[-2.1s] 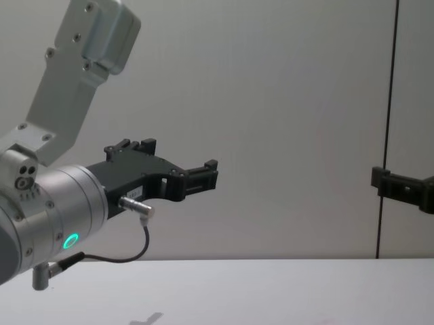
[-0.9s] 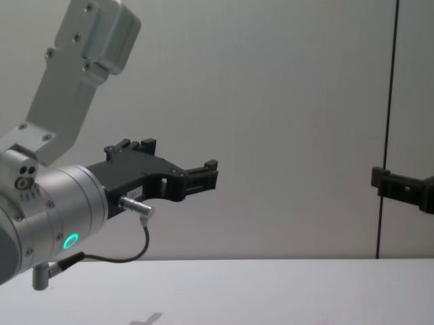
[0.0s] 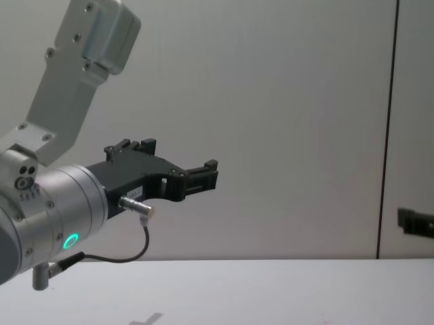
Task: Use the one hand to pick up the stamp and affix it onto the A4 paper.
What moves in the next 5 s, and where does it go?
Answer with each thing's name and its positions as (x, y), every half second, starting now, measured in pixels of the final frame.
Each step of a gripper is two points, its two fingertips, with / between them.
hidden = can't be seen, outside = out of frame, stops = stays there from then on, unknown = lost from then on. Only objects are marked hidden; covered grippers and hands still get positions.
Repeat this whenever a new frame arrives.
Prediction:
wooden stamp: hidden hidden hidden hidden hidden hidden hidden hidden hidden (401, 276) (360, 313)
right gripper: (402, 217)/(433, 202) (427, 275)/(433, 257) outside outside outside outside outside outside outside (395, 273)/(413, 266) (354, 313)/(375, 309)

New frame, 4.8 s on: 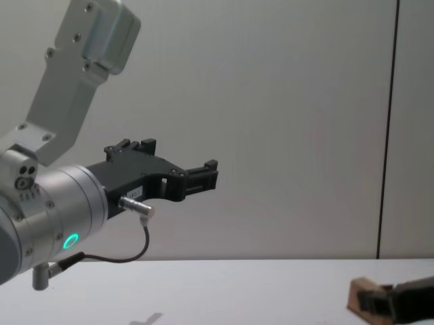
wooden stamp: (370, 303) (351, 324) hidden hidden hidden hidden (336, 306) hidden hidden hidden hidden
right gripper: (362, 301)/(383, 292) (347, 324)/(368, 324) outside outside outside outside (328, 318)/(361, 306) outside outside outside outside

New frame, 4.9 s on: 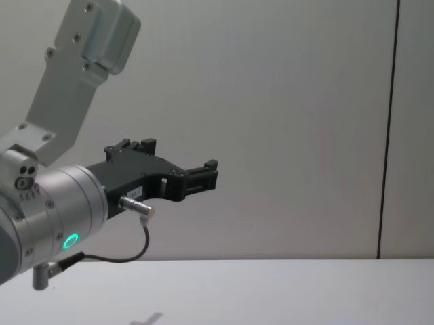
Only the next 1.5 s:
right gripper: outside outside (424, 292)/(433, 274) (425, 261)/(433, 244)

